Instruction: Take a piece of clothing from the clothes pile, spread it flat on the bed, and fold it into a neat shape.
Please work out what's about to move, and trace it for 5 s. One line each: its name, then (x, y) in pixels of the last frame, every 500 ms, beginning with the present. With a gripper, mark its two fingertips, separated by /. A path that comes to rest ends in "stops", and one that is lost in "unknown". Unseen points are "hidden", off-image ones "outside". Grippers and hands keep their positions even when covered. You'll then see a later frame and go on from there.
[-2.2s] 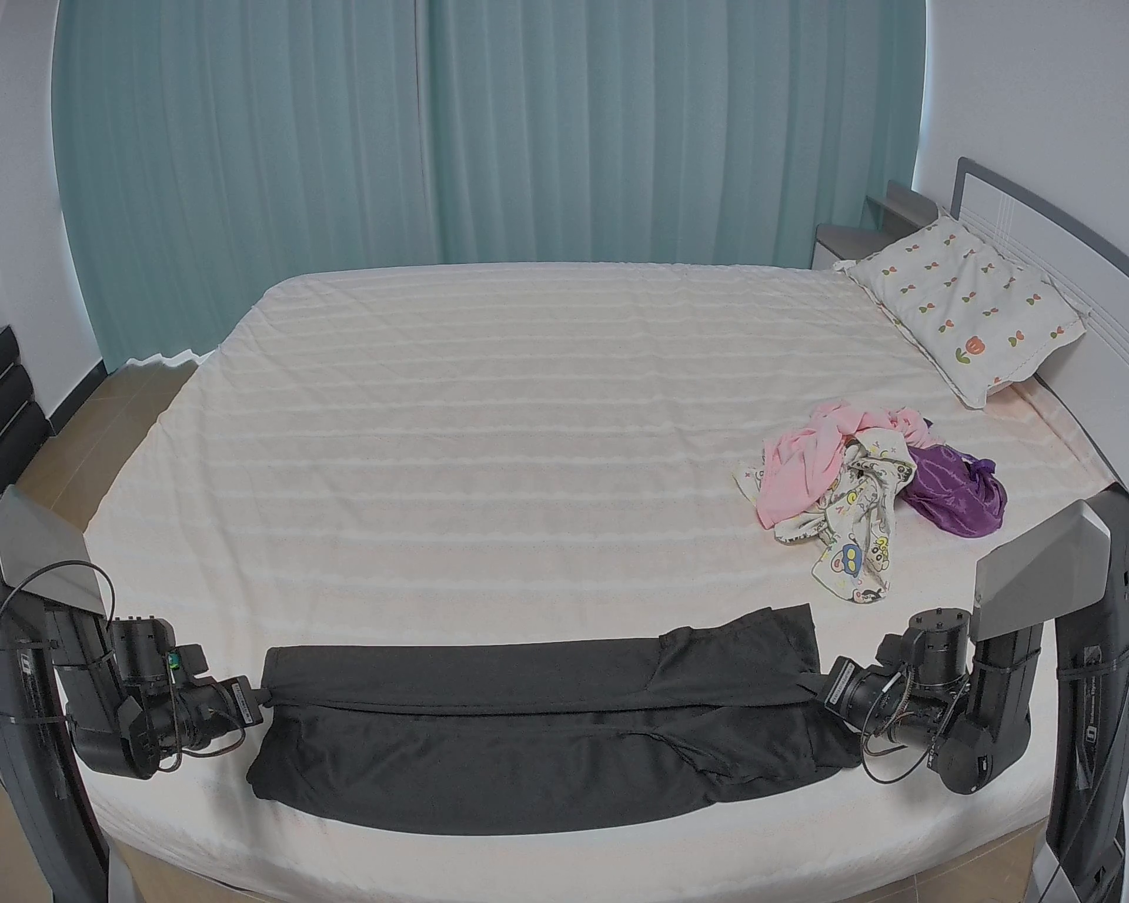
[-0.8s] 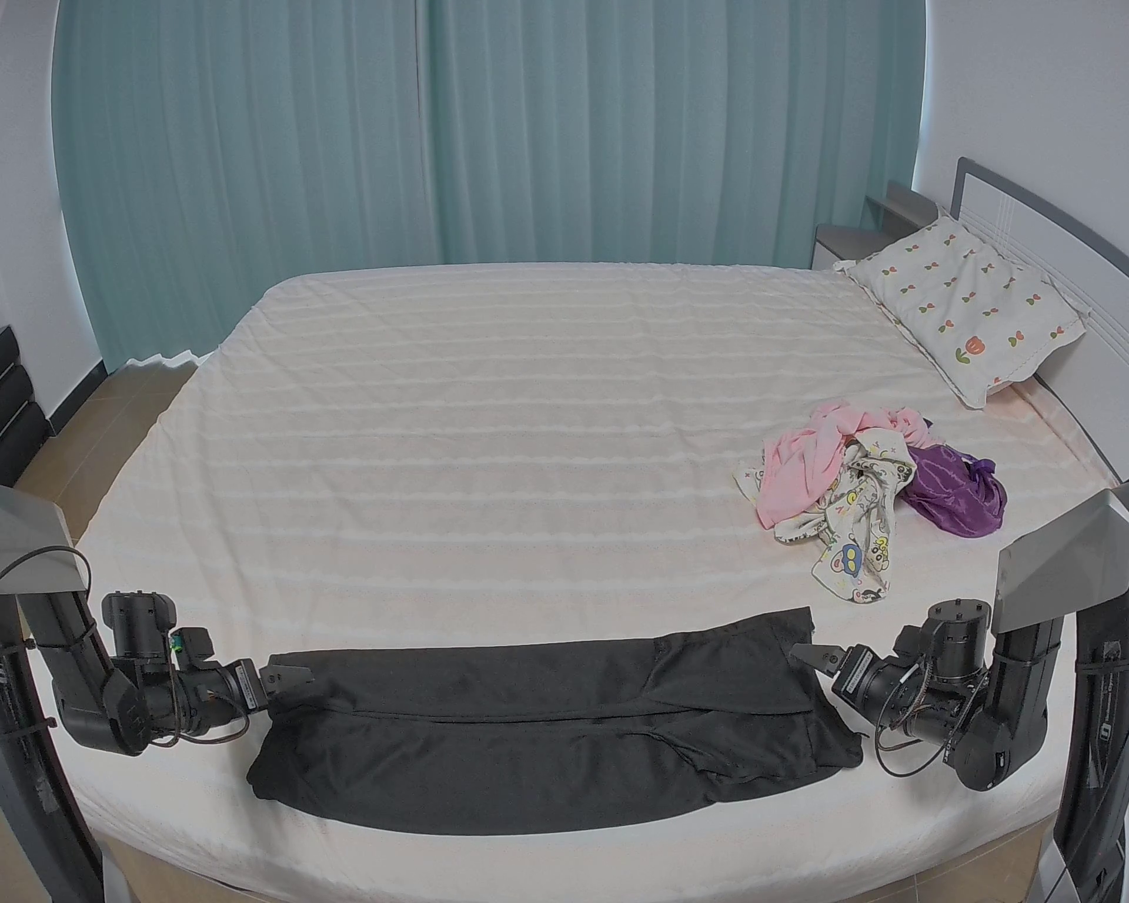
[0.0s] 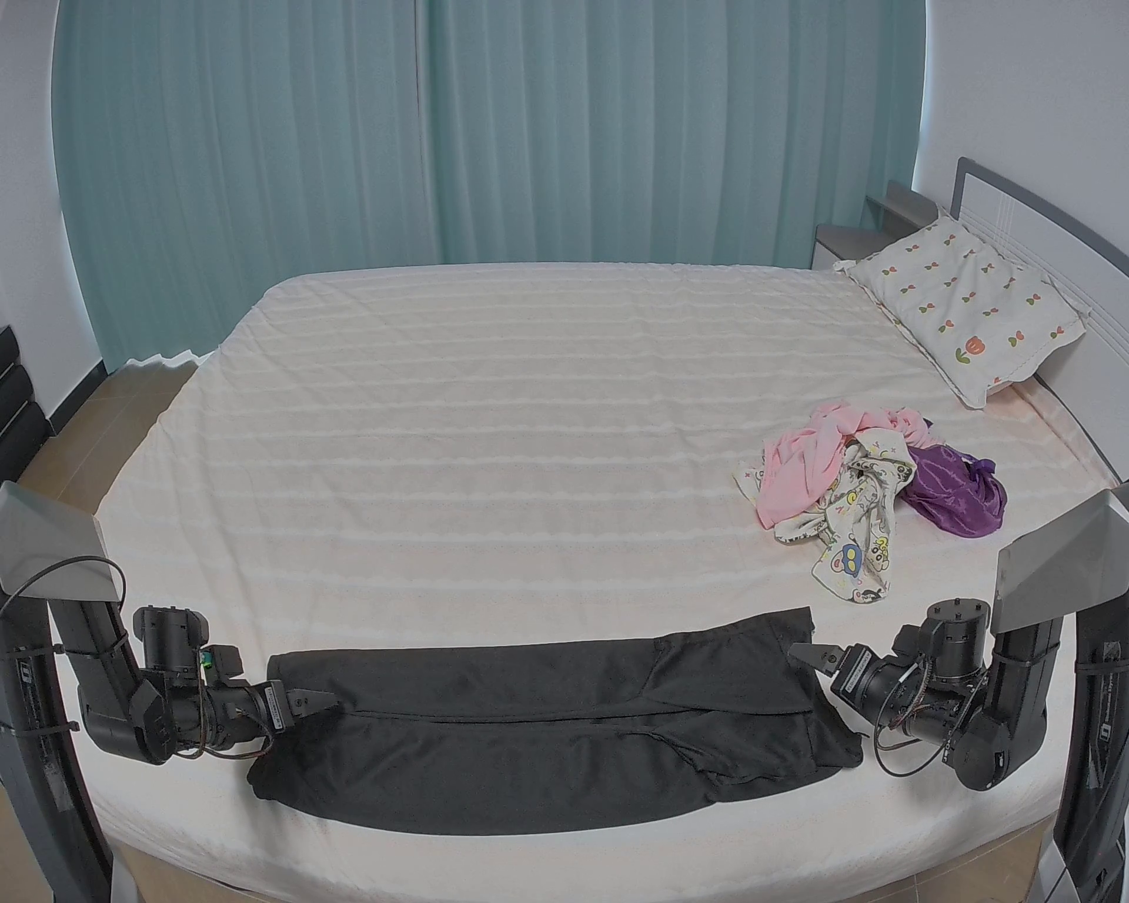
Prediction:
black trousers: (558, 727) (555, 725) (536, 721) (507, 720) (492, 721) (476, 721) (436, 725) (400, 729) (376, 734) (378, 734) (382, 719)
robot's left gripper: (282, 713)/(334, 699) (292, 703)/(297, 701) (254, 678)/(258, 677) (188, 657)/(191, 654) (186, 637)/(188, 634) (250, 650)/(254, 648) (322, 653)/(327, 650) (408, 674)/(414, 672) (442, 696)/(465, 685) (431, 691)/(496, 639) (351, 728)/(401, 667)

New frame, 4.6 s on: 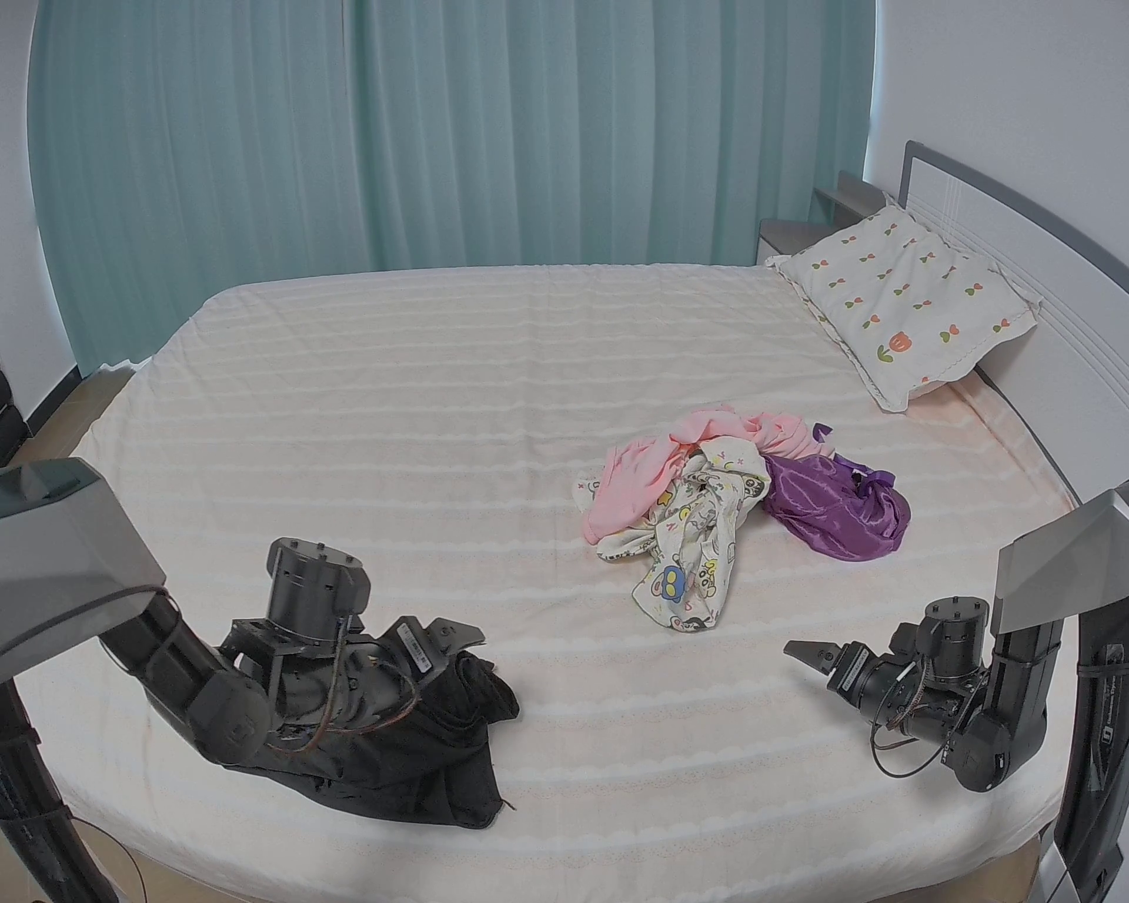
black trousers: (378, 734) (383, 715) (398, 701) (445, 703) (516, 706) (582, 710) (603, 714) stops
robot's left gripper: (416, 692)/(479, 637) (339, 728)/(388, 664) (313, 717)/(354, 649) (270, 688)/(297, 616) (245, 675)/(267, 603) (260, 694)/(279, 624) (263, 707)/(284, 639) stops
robot's right gripper: (790, 645)/(832, 682) (786, 647)/(829, 684) (785, 652)/(828, 689) (781, 653)/(824, 689) (724, 649)/(779, 675) (631, 661)/(705, 657) (625, 672)/(670, 660) (691, 709)/(695, 708) (732, 759)/(736, 758) (704, 749)/(777, 730) (676, 638)/(744, 645)

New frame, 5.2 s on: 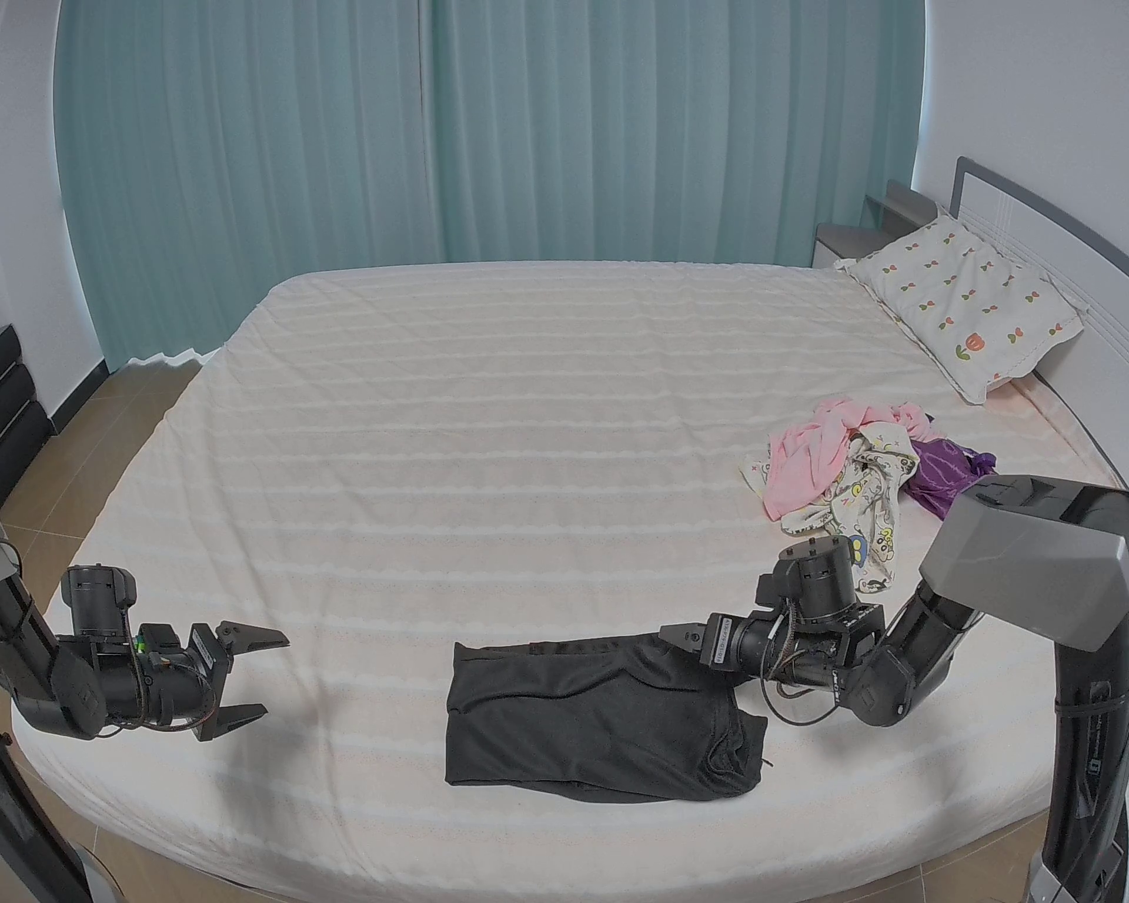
black trousers: (605, 716) (609, 714) (616, 711) (615, 706) (613, 695) (610, 684) (612, 684) (617, 685) stops
robot's right gripper: (666, 628)/(726, 639) (714, 613)/(717, 615) (735, 608)/(738, 611) (727, 582)/(777, 622) (705, 679)/(766, 707) (684, 714)/(750, 734) (737, 745)/(740, 746) (761, 753)/(765, 753) (737, 699)/(801, 712) (707, 599)/(765, 626) (732, 603)/(735, 605)

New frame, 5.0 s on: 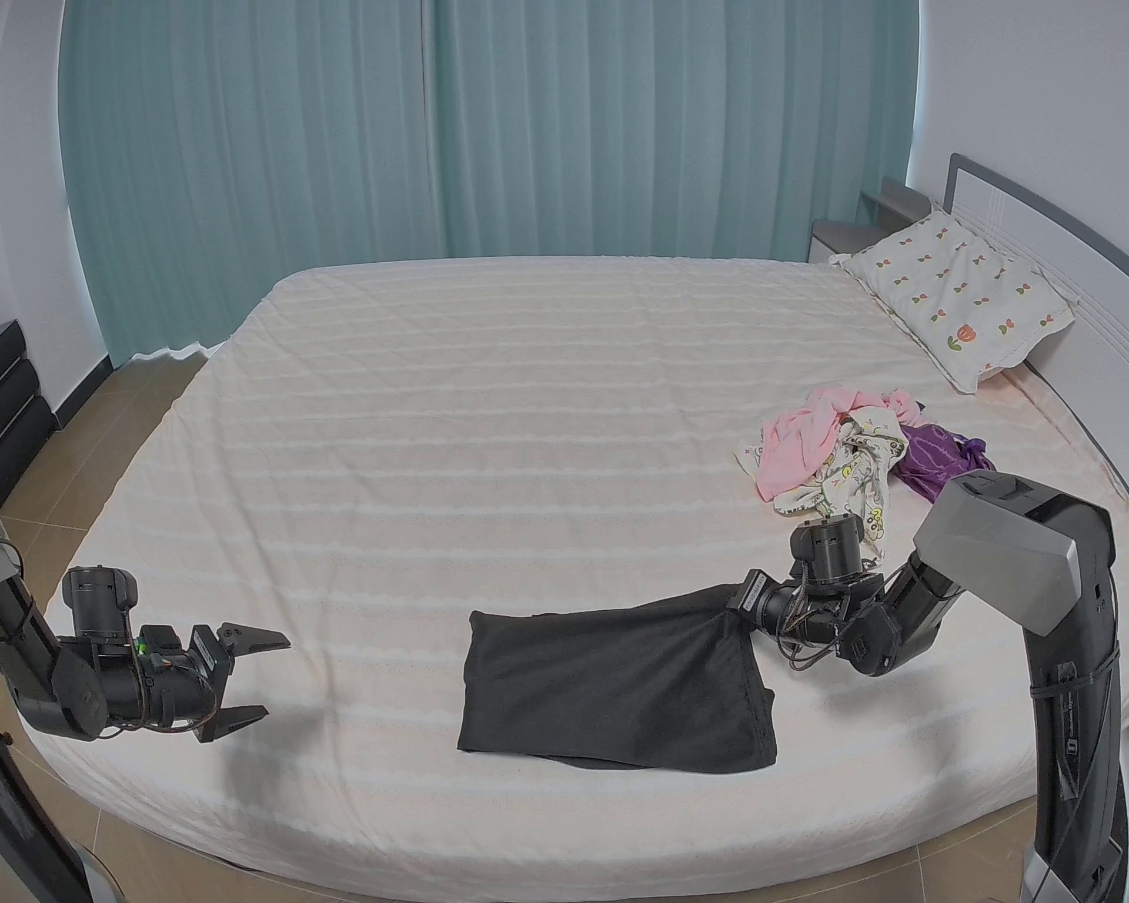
black trousers: (623, 683) (623, 683) (623, 684) (615, 686) (579, 696) (543, 706) (512, 716) (507, 724) stops
robot's left gripper: (264, 709)/(285, 642) (264, 710)/(285, 642) (264, 708)/(285, 641) (262, 707)/(284, 639) (263, 708)/(284, 641) (275, 712)/(299, 645) (327, 714)/(379, 664) (345, 702)/(407, 673) (342, 712)/(406, 688) (361, 712)/(422, 688) (367, 723)/(427, 699)
robot's right gripper: (732, 603)/(735, 605) (731, 595)/(748, 608) (753, 594)/(802, 638) (782, 624)/(819, 680) (781, 641)/(819, 695) (781, 640)/(819, 694) (778, 642)/(817, 695) (776, 642)/(815, 695) (765, 654)/(806, 704) stops

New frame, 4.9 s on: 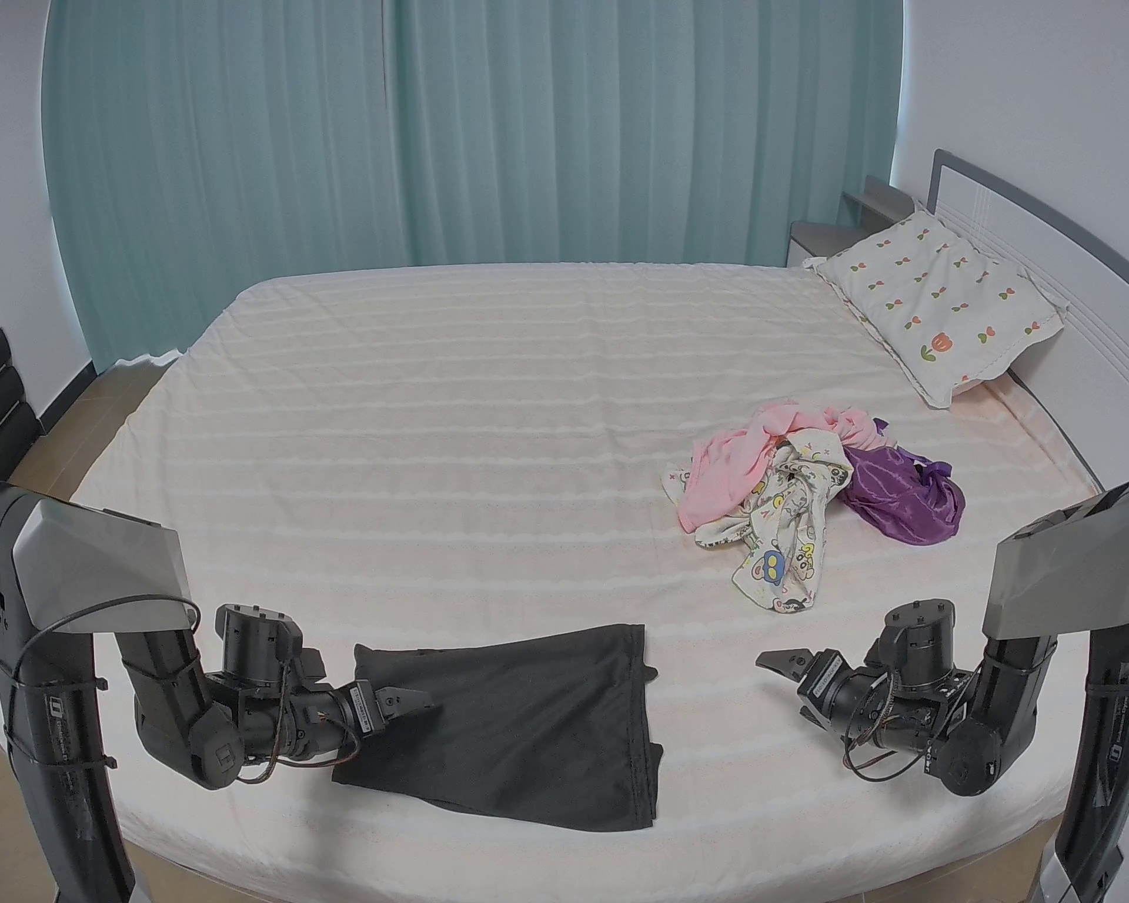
black trousers: (505, 727) (505, 727) (505, 727) (505, 727) (505, 727) (505, 727) (511, 729) (503, 734) (493, 740) (484, 744) (487, 750)
robot's left gripper: (369, 722)/(428, 699) (365, 725)/(423, 698) (362, 711)/(420, 684) (354, 708)/(417, 687) (387, 718)/(434, 705) (400, 716)/(405, 715) (391, 718)/(396, 716) (373, 714)/(378, 712) (361, 716)/(367, 714) (353, 713)/(358, 711) (354, 721)/(360, 718)
robot's right gripper: (762, 657)/(804, 707) (698, 686)/(755, 714) (661, 695)/(723, 717) (713, 674)/(764, 704) (716, 679)/(765, 712) (720, 686)/(769, 718) stops

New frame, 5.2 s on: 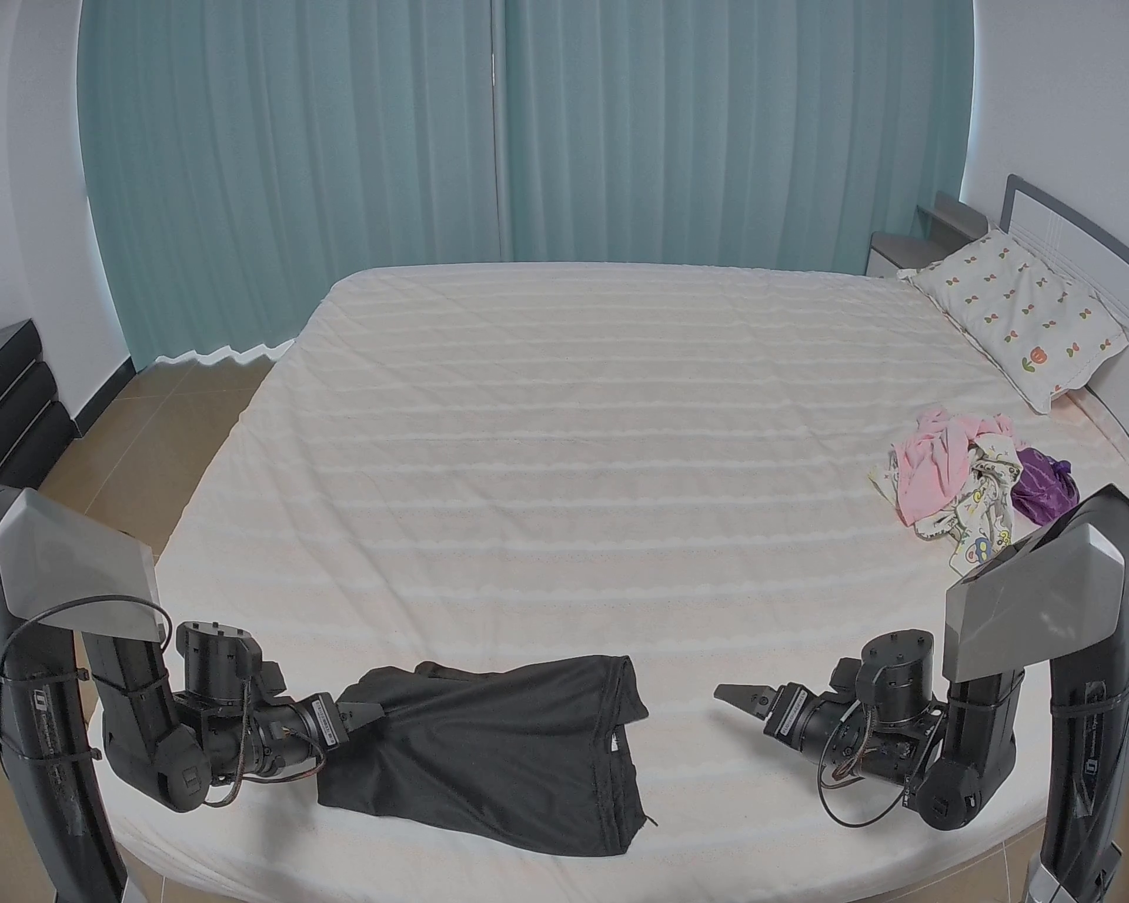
black trousers: (489, 753) (489, 753) (489, 748) (487, 720) (519, 724) (551, 729) (559, 732) (575, 737) stops
robot's left gripper: (335, 728)/(376, 711) (292, 723)/(346, 696) (293, 761)/(345, 736) (292, 760)/(344, 734) (276, 755)/(326, 727) (276, 752)/(326, 726) (278, 760)/(328, 733) stops
robot's right gripper: (721, 688)/(771, 720) (678, 691)/(732, 717) (647, 707)/(706, 726) (631, 723)/(692, 739) (619, 752)/(685, 759) (644, 762)/(712, 761) (685, 777)/(690, 777) (715, 793)/(720, 792) (696, 798)/(755, 785) (694, 684)/(756, 692) (654, 622)/(714, 645)

